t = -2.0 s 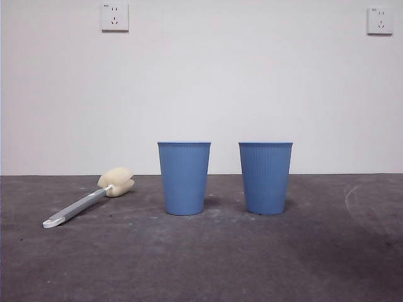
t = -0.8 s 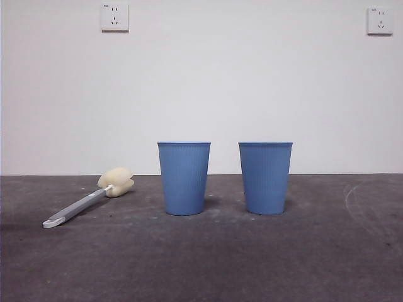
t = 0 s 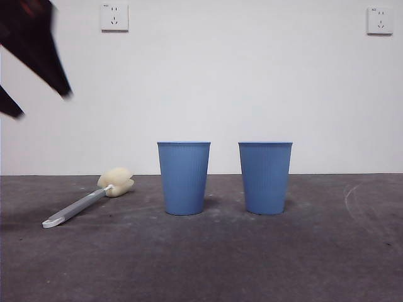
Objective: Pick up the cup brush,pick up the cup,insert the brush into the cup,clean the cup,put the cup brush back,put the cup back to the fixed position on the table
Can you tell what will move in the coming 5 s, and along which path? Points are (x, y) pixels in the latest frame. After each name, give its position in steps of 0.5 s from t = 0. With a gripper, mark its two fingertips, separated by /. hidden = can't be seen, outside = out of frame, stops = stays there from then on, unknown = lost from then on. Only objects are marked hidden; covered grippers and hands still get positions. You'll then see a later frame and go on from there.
sponge cup brush with grey handle: (91, 197) (91, 197) (91, 197) (92, 194) (91, 165) (70, 92) (60, 66) (62, 66) (62, 65) (69, 65) (83, 68)
blue ribbed cup: (265, 177) (265, 177) (265, 177) (265, 177) (265, 177) (265, 177) (265, 177) (265, 177) (265, 177) (271, 166) (287, 129)
left gripper: (20, 116)/(68, 95) (50, 189)/(101, 189) (46, 214)/(92, 217) (58, 210)/(74, 215) (49, 178)/(62, 183) (21, 112)/(35, 116) outside outside outside outside (0, 77)/(3, 79)
right gripper: outside outside outside outside outside outside (283, 93)/(328, 114) (266, 162)/(314, 169) (253, 187)/(297, 191) (253, 179)/(283, 180) (276, 146)/(306, 147)

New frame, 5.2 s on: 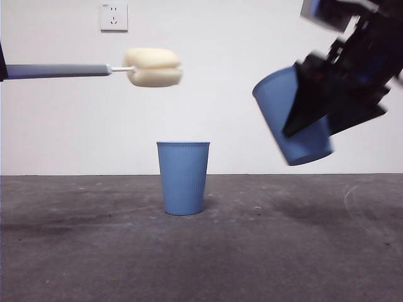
sponge cup brush with grey handle: (88, 69) (125, 105) (151, 140) (167, 164) (150, 160) (139, 151) (155, 159) (102, 128) (88, 30) (75, 3) (75, 129)
blue ribbed cup: (293, 115) (354, 146) (337, 164) (307, 179) (294, 181) (291, 174) (277, 173) (285, 175) (259, 102) (282, 13) hidden
left gripper: (0, 77)/(3, 79) (9, 101)/(5, 106) (36, 131)/(25, 138) (53, 154)/(40, 161) (50, 160)/(37, 167) outside (33, 143)/(21, 149) outside outside (22, 11)/(36, 8) (38, 140)/(52, 142)
right gripper: (285, 134)/(315, 135) (379, 173)/(388, 161) (373, 197)/(372, 181) (344, 215)/(341, 197) (331, 216)/(329, 198) (324, 209)/(323, 193) (309, 208)/(309, 193) (317, 211)/(317, 195) (276, 136)/(284, 125) (271, 19)/(292, 16) outside

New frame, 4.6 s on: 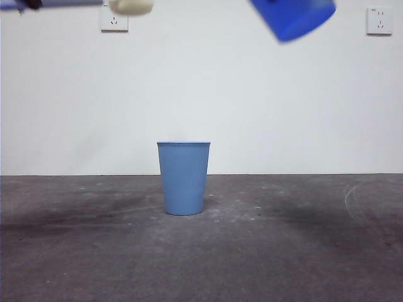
sponge cup brush with grey handle: (72, 1) (75, 149) (79, 190) (80, 199) stops
blue ribbed cup: (286, 0) hidden hidden hidden hidden hidden (271, 145) (266, 176) (267, 178) stops
left gripper: (22, 11)/(36, 8) (40, 160)/(55, 163) (48, 205)/(63, 209) (48, 216)/(73, 217) (30, 172)/(83, 162) (20, 107)/(69, 83) (13, 55)/(58, 20) (13, 55)/(58, 20) (12, 62)/(57, 27) (10, 69)/(55, 36) (9, 72)/(54, 39)
right gripper: (272, 1)/(295, 0) outside outside outside outside outside (252, 163)/(285, 163) (247, 193)/(278, 192) (248, 195)/(280, 194) (253, 209)/(293, 205) (295, 159)/(343, 177)

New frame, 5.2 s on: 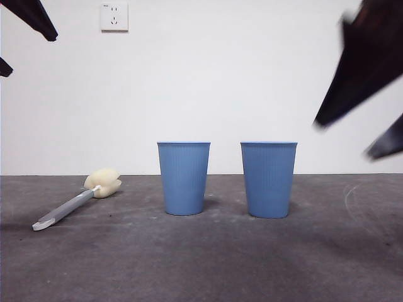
left gripper: (9, 74)/(54, 39) (35, 51)/(40, 47) (35, 51)/(40, 47) outside outside outside outside outside outside outside outside

